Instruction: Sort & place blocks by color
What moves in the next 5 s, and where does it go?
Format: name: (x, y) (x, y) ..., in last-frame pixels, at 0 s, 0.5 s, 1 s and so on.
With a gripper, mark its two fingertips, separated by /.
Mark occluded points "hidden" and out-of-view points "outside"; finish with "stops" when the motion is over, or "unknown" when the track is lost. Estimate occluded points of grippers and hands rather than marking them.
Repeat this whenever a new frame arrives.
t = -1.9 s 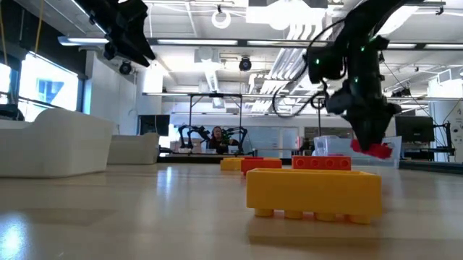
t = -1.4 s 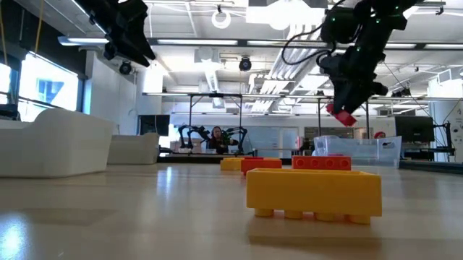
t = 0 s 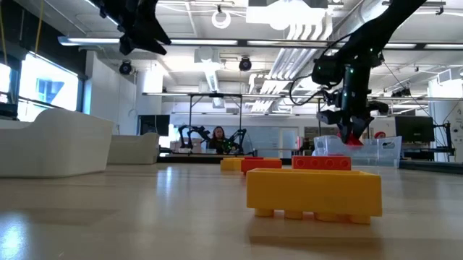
red brick: (351, 141) (349, 149) (348, 160) stops
yellow brick: (234, 164) (234, 164) (234, 164) (234, 164) (234, 164) (234, 164) (234, 164) (235, 164) (237, 164) (244, 163) (247, 164)
robot's left gripper: (166, 52)/(170, 44) (184, 75)/(189, 69) (200, 99)/(206, 94) (209, 111)/(218, 105) (220, 126)/(230, 121) (224, 143)/(234, 140) (224, 153)/(235, 151) (225, 152)/(236, 150) (228, 161)/(239, 160) (227, 164)/(236, 164) (236, 162)/(242, 164)
robot's right gripper: (346, 143)/(353, 141) (343, 148)/(352, 147) (341, 149)/(354, 147) (331, 130)/(344, 130) (321, 115)/(334, 116) (318, 113)/(330, 115) stops

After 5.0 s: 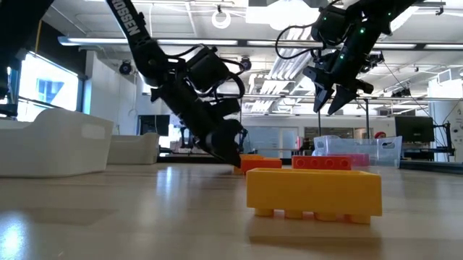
yellow brick: (247, 164) (245, 157) (242, 149) (214, 100) (165, 90) (111, 89) (73, 93) (49, 99) (40, 109) hidden hidden
robot's left gripper: (236, 162)/(242, 164) (245, 165)/(247, 166) (234, 150)/(237, 151) (210, 101)/(211, 100) (145, 81)/(144, 80) (98, 92)/(96, 90) (53, 93)/(51, 91) (31, 108)/(30, 107) (31, 114)/(30, 113) (33, 115)/(32, 113) (32, 106)/(30, 101)
robot's right gripper: (315, 112)/(328, 114) (316, 113)/(329, 115) (305, 106)/(317, 110) (298, 96)/(308, 104) (291, 81)/(298, 92) (291, 74)/(297, 86) (271, 76)/(274, 86) (259, 116)/(261, 118) (264, 155)/(266, 150) (267, 171)/(270, 164) (266, 171)/(269, 169)

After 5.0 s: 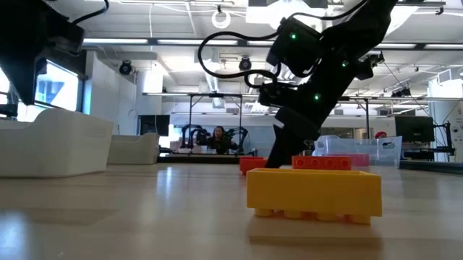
orange brick: (260, 167) (238, 148) (198, 92) (182, 61) (182, 60) (183, 61) (178, 52) (174, 62) (164, 86) (153, 104) (143, 117)
robot's left gripper: (32, 106)/(30, 101) (87, 80)/(79, 70) (122, 64)/(113, 58) (152, 40)/(145, 32) (170, 59)/(166, 52) (172, 62)/(166, 55) (179, 56)/(176, 49) (177, 56)/(175, 53) (161, 86)/(162, 86) (147, 98)/(150, 100) (133, 121)/(138, 123)
robot's right gripper: (266, 171)/(269, 169) (245, 152)/(248, 152) (204, 96)/(208, 99) (186, 61)/(190, 64) (188, 63)/(190, 66) (190, 66)/(194, 69) (183, 55)/(187, 59) (183, 56)/(190, 62) (196, 77)/(204, 80) (231, 115)/(238, 115) (257, 131)/(261, 131)

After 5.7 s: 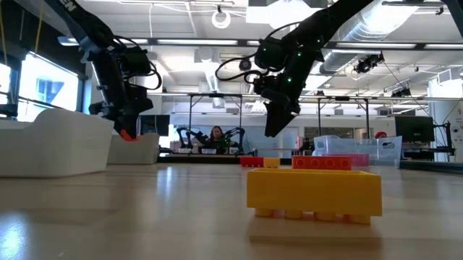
small yellow brick: (271, 163) (271, 163) (271, 163) (270, 163) (266, 163) (242, 146) (218, 111) (206, 93) (202, 81) (201, 76) (194, 78)
robot's left gripper: (127, 136)/(133, 136) (126, 131)/(136, 132) (134, 118)/(144, 117) (143, 116)/(152, 112) (147, 115)/(155, 110) (160, 110)/(164, 102) (171, 104)/(175, 93) (186, 93)/(195, 78) (197, 85)/(206, 68) (203, 79)/(207, 71) (200, 83)/(203, 79)
robot's right gripper: (267, 136)/(272, 136) (272, 149)/(277, 149) (268, 153)/(274, 152) (271, 166)/(275, 164) (266, 165)/(269, 164) (242, 147)/(245, 148) (216, 112)/(218, 113) (206, 97)/(209, 95) (197, 80)/(200, 77) (201, 78)/(204, 74) (198, 80)/(205, 72)

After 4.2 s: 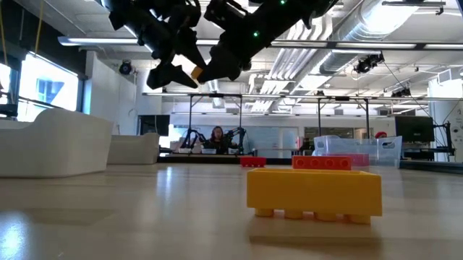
small yellow brick: (200, 75) (201, 76) (188, 79) (157, 79) (98, 82) (51, 95) hidden hidden hidden hidden hidden
robot's left gripper: (197, 86)/(206, 71) (204, 78)/(207, 72) (196, 87)/(198, 84) (167, 78)/(168, 74) (98, 81)/(98, 78) (56, 104)/(55, 102) (39, 116)/(37, 115) (38, 117)/(36, 114) (47, 107)/(45, 100) (78, 84)/(76, 74) (86, 85)/(85, 77)
robot's right gripper: (200, 79)/(203, 75) (201, 78)/(205, 75) (199, 81)/(206, 73) (214, 105)/(219, 97) (222, 115)/(227, 110) (234, 121)/(239, 119) (242, 123)/(247, 122) (245, 136)/(248, 134) (252, 149)/(254, 145) (256, 165)/(258, 161) (258, 166)/(259, 164)

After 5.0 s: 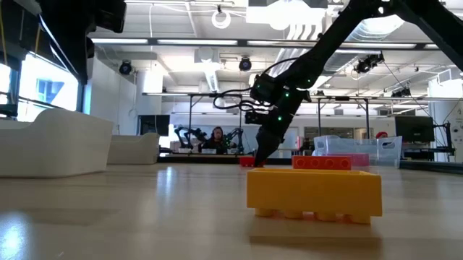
red brick: (252, 162) (265, 137) (296, 96) (330, 101) (357, 117) (364, 135) (376, 159) (379, 161) stops
robot's left gripper: (86, 85)/(85, 77) (96, 85)/(95, 80) (97, 85)/(96, 80) (118, 77)/(117, 71) (153, 53)/(150, 44) (147, 49)/(140, 35) (158, 49)/(149, 36) (179, 64)/(170, 55) (215, 58)/(210, 46) (244, 75)/(243, 67) (268, 103)/(269, 98)
robot's right gripper: (258, 166)/(259, 164) (269, 139)/(271, 139) (295, 94)/(298, 94) (334, 92)/(339, 91) (364, 124)/(369, 121) (362, 132)/(368, 130) (353, 133)/(367, 130) (340, 116)/(354, 116) (311, 94)/(322, 98) (296, 80)/(307, 87) (296, 80)/(307, 87)

